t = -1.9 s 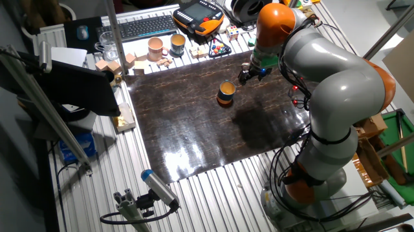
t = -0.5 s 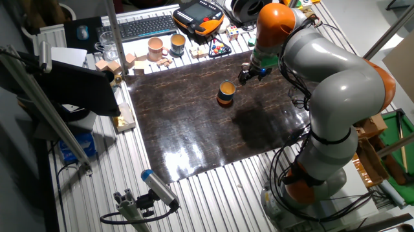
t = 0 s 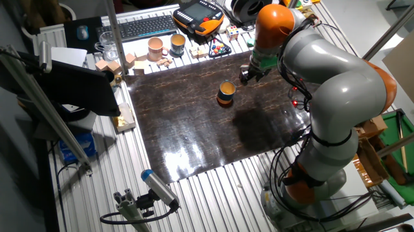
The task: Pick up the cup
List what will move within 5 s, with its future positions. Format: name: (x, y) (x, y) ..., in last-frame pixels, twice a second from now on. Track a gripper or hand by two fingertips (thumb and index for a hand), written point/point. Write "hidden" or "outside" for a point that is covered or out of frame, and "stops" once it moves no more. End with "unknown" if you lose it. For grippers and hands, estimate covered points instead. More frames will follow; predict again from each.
gripper: (243, 84)/(256, 80) (246, 83)/(252, 82) (247, 83)/(247, 83) (242, 83)/(242, 83) (238, 82)/(238, 82) (237, 81)/(237, 81) (235, 80)/(235, 80) (233, 80)/(233, 80) (232, 81)/(232, 81) stops

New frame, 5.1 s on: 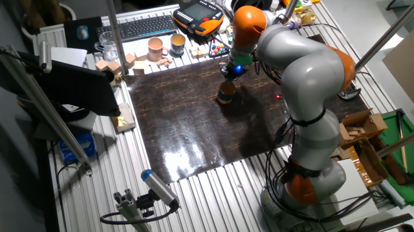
gripper: (229, 80)/(229, 80) (228, 80)/(229, 80) (223, 78)/(230, 79) (219, 79)/(229, 79) (219, 80)/(229, 80) (220, 81)/(229, 82) (222, 82)/(228, 82) (224, 82)/(226, 82) (227, 80)/(229, 80) (232, 78)/(234, 78) (235, 77)/(237, 78)

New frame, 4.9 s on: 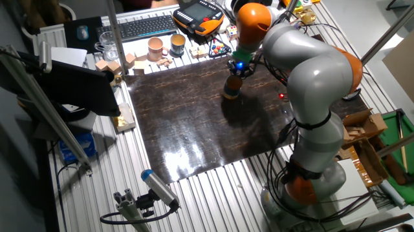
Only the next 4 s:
blue and orange cup: (232, 87) (232, 87) (231, 86) (230, 85) (233, 79) (234, 77) stops
human hand: (144, 8)/(142, 10) (144, 8)/(143, 10) (145, 8)/(144, 10) (145, 8)/(144, 10) (146, 7)/(145, 10) (155, 3)/(153, 6) (160, 6)/(158, 12) (162, 12)/(161, 20) (163, 12)/(163, 21)
gripper: (235, 77)/(237, 78) (236, 77)/(238, 78) (236, 77)/(238, 78) (236, 77)/(238, 78) (241, 73)/(243, 75) (244, 71)/(245, 73) (245, 72)/(246, 74) stops

